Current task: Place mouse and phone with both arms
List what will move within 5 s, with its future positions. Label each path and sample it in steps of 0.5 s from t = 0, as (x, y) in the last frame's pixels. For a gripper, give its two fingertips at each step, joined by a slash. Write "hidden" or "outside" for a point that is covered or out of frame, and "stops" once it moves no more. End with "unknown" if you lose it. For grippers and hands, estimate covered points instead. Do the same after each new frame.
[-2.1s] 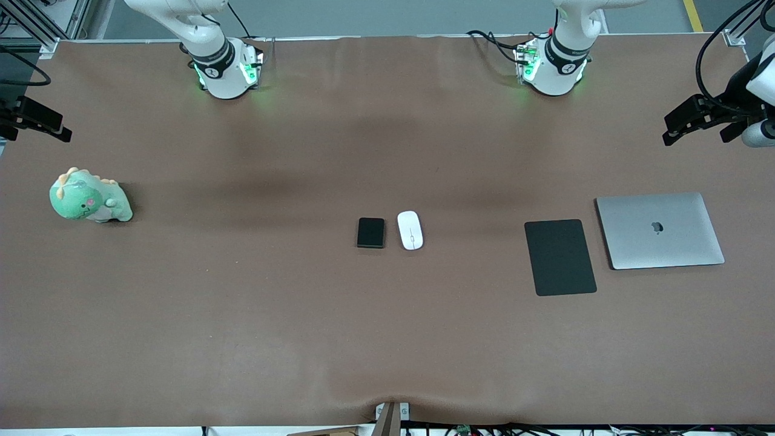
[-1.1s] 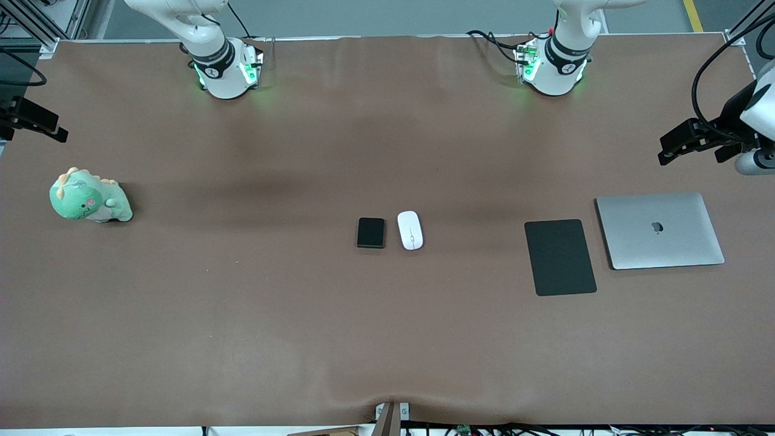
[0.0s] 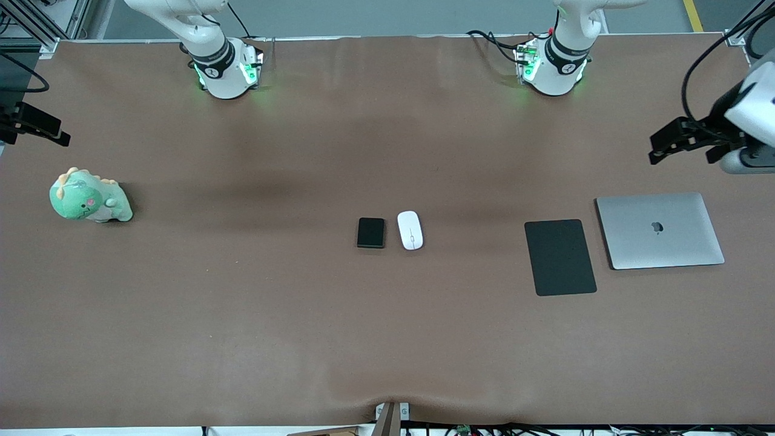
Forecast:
robot's left gripper: (652, 160)/(705, 159) (599, 166)/(649, 169) (543, 187)/(589, 190) (460, 206)/(501, 203) (408, 229)/(443, 223) (388, 231)/(419, 225) (394, 234)/(423, 227) (399, 233)/(424, 227) (411, 238)/(430, 233) (466, 253)/(488, 250) (534, 256)/(557, 251)
robot's right gripper: (18, 140)/(67, 141) (21, 143)/(70, 145) (33, 145)/(80, 147) (39, 145)/(85, 148) (55, 155)/(98, 158) (61, 166)/(103, 168) (79, 186)/(120, 187) (112, 204)/(149, 206) (140, 206)/(178, 209) (194, 209)/(231, 212) (258, 213)/(294, 218)

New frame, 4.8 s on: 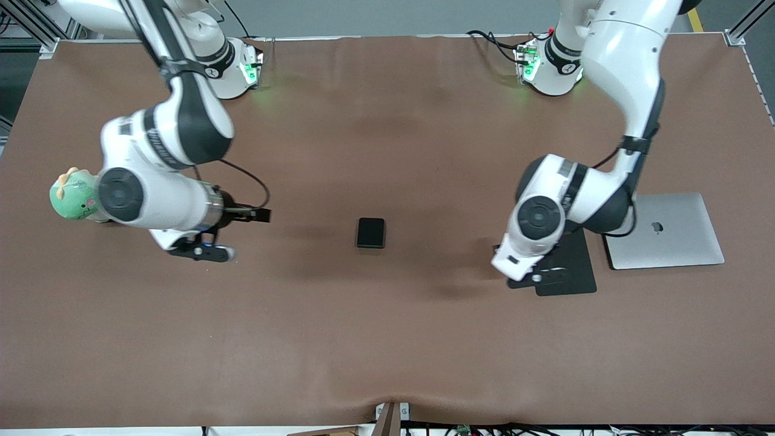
small black phone: (371, 233) (371, 233) (371, 233) (371, 233) (371, 233) (371, 233) (371, 235) (337, 249) (299, 252) (258, 242) (218, 232)
robot's left gripper: (512, 255)/(535, 251) (552, 259)/(574, 255) (553, 266)/(575, 263) (547, 269)/(568, 266) (541, 270)/(571, 266) (538, 259)/(576, 255) (588, 220)/(638, 214) (628, 193)/(686, 189) (680, 156)/(738, 153) (694, 146)/(753, 145) (681, 148)/(738, 149)
robot's right gripper: (230, 211)/(267, 215) (291, 218)/(326, 224) (322, 217)/(355, 223) (342, 227)/(373, 231) (354, 228)/(384, 232) (360, 223)/(389, 227) (363, 226)/(388, 230) (333, 237)/(358, 243) (291, 234)/(317, 241) (249, 228)/(273, 235) (211, 221)/(234, 225)

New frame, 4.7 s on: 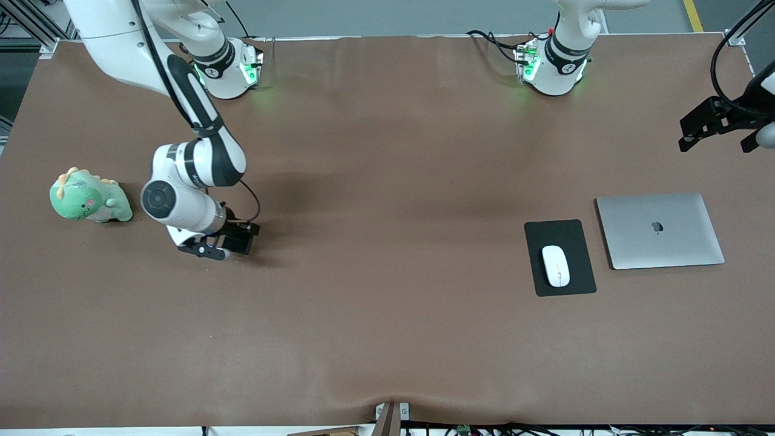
small black phone: (239, 239) (201, 227) (180, 216) (173, 211) stops
robot's right gripper: (232, 226)/(256, 231) (194, 217)/(217, 220) (170, 207)/(193, 209) (164, 202)/(187, 203) (159, 204)/(186, 206) (147, 230)/(177, 230) (115, 247)/(150, 243) (67, 255)/(108, 250) (42, 233)/(89, 226) (24, 165)/(73, 163) (30, 133)/(77, 130)

